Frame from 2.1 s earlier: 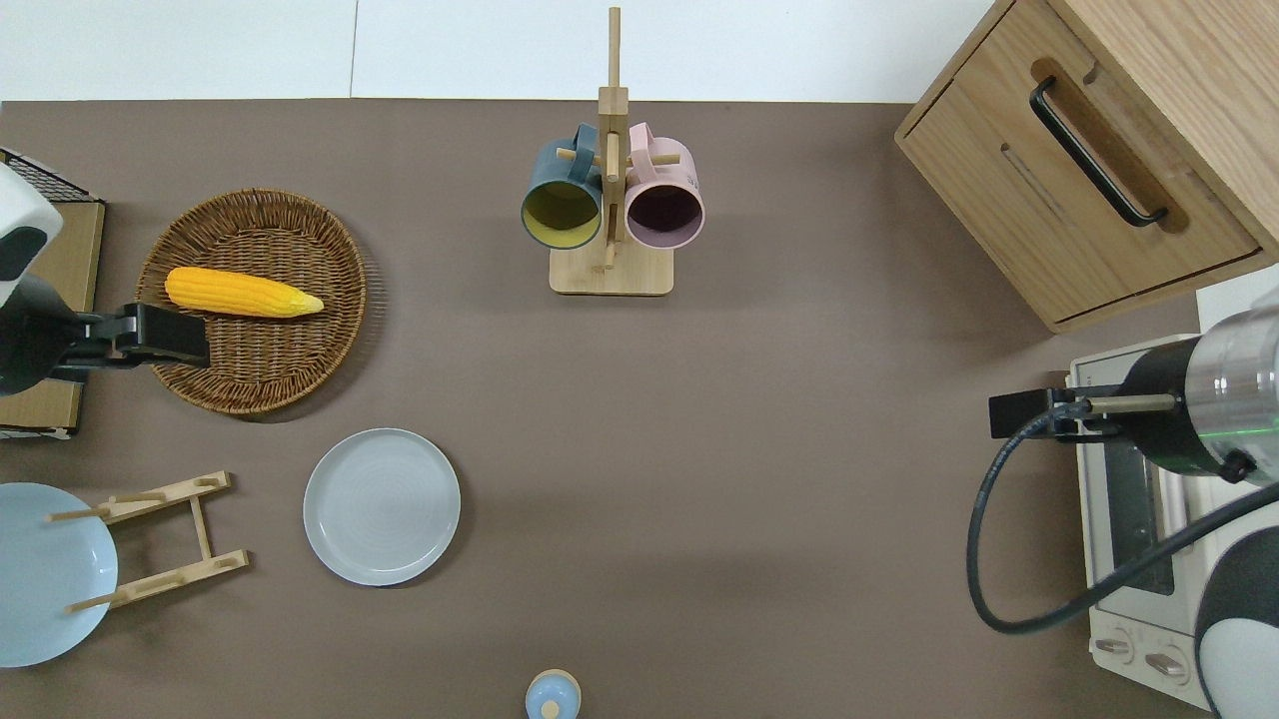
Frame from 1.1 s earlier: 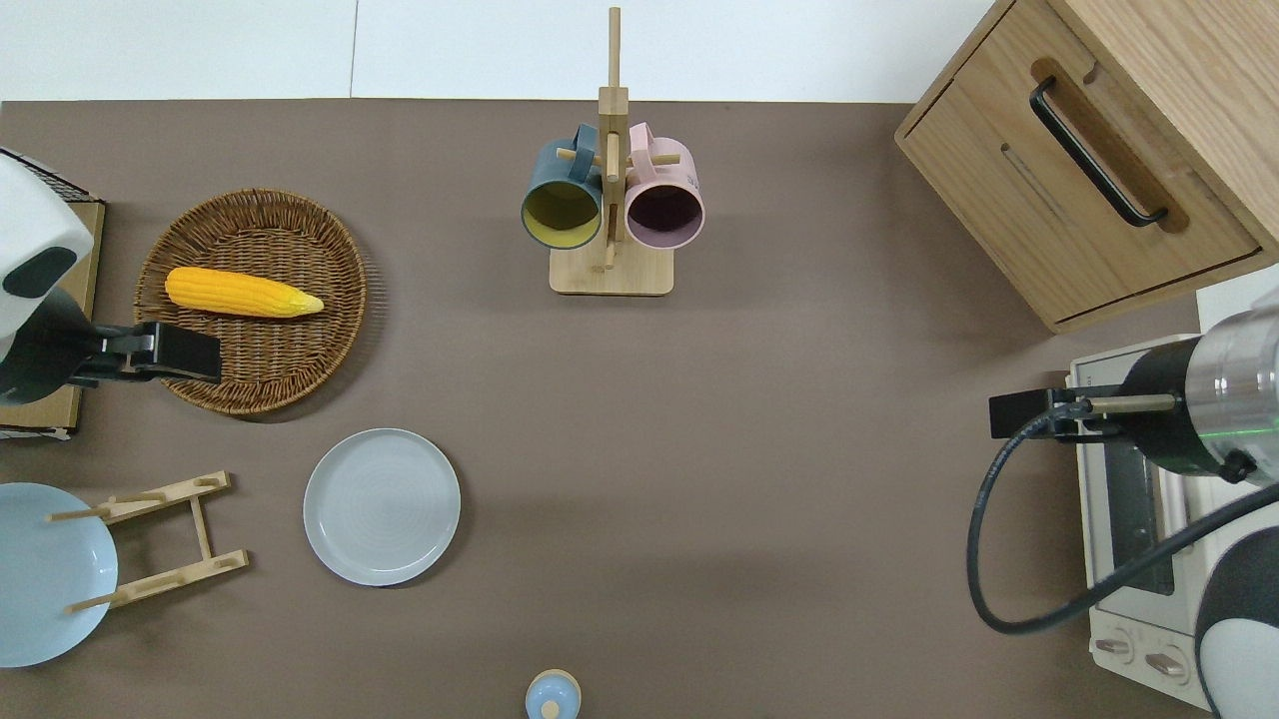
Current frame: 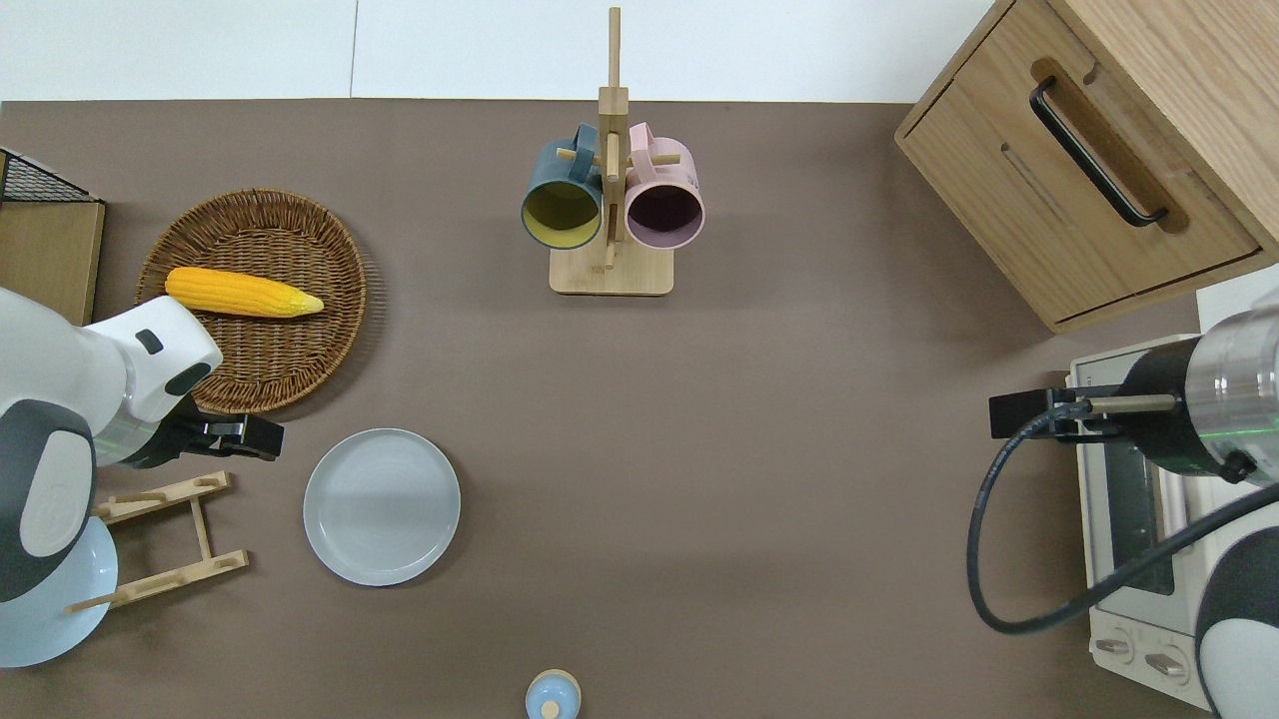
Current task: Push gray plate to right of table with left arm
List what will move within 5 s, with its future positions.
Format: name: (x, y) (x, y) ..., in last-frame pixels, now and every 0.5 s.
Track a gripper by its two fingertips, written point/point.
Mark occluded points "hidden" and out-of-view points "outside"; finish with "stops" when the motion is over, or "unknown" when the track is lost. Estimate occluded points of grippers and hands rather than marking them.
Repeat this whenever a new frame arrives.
gray plate: (382, 507) (382, 507) (382, 507) (382, 507) (382, 507) (382, 508) (382, 511) (388, 511) (406, 509) (445, 510) (500, 516)
robot's left gripper: (271, 451)/(182, 450) (284, 480)/(205, 479) (315, 512)/(247, 513) (317, 519)/(266, 522) (328, 524)/(279, 531) (315, 527)/(299, 530) (311, 527)/(308, 527) (316, 528)/(314, 528) (339, 530)/(337, 530) (392, 533)/(391, 533) (443, 540)/(441, 541)

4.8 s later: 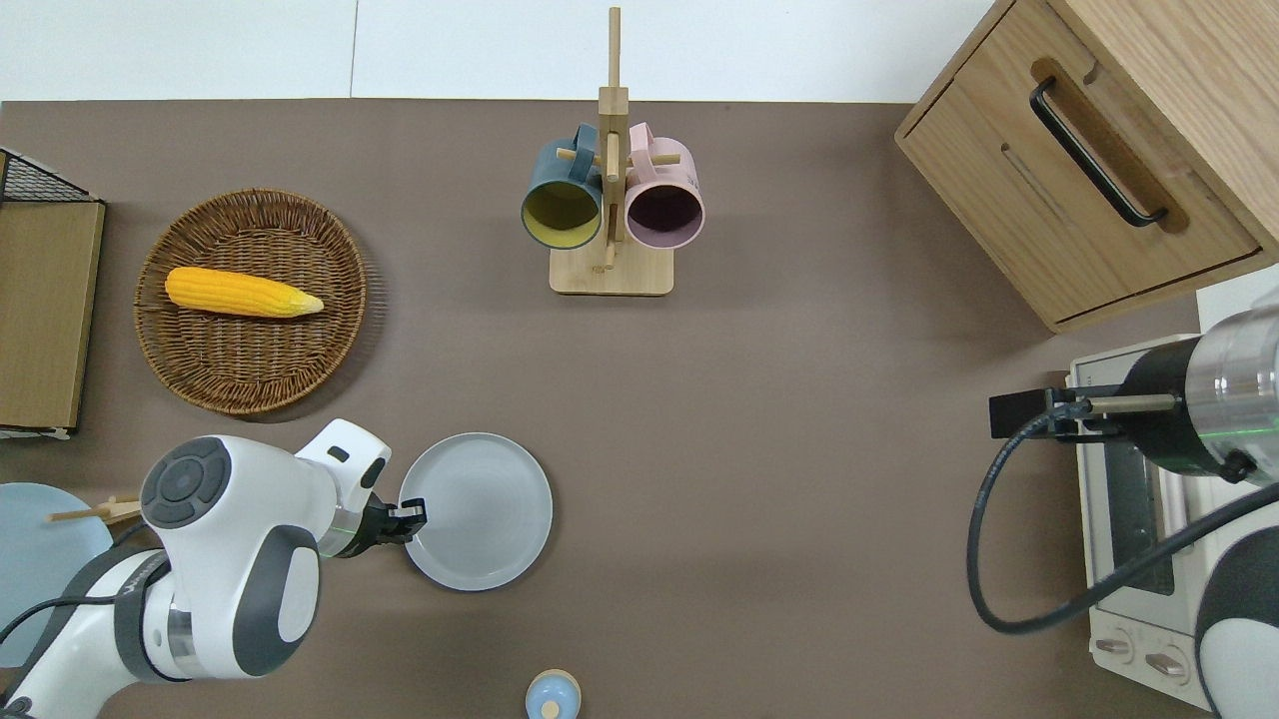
gray plate: (476, 511) (537, 523) (573, 524) (607, 525) (638, 521) (659, 518) (701, 513) (716, 511) (730, 509) stops
robot's left gripper: (427, 536)/(425, 537) (468, 544)/(466, 545) (503, 547)/(502, 547) (538, 549)/(536, 550) (572, 546)/(570, 547) (603, 543)/(602, 544) (635, 538)/(633, 538) (659, 534)/(657, 535) (680, 532)/(662, 539) (714, 522)/(653, 549) (683, 493)/(620, 521)

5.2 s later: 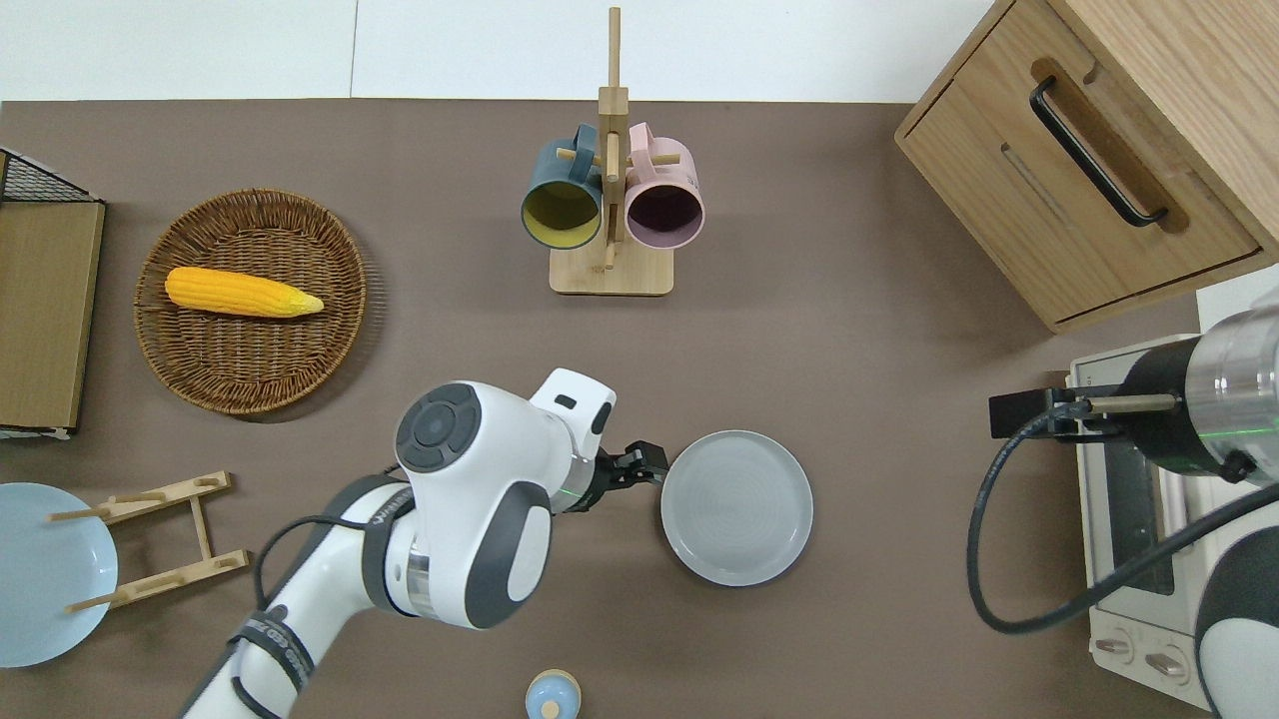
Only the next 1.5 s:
robot's left gripper: (652, 476)/(586, 502) (523, 433)/(447, 451) (379, 402)/(296, 410) (252, 360)/(155, 369)

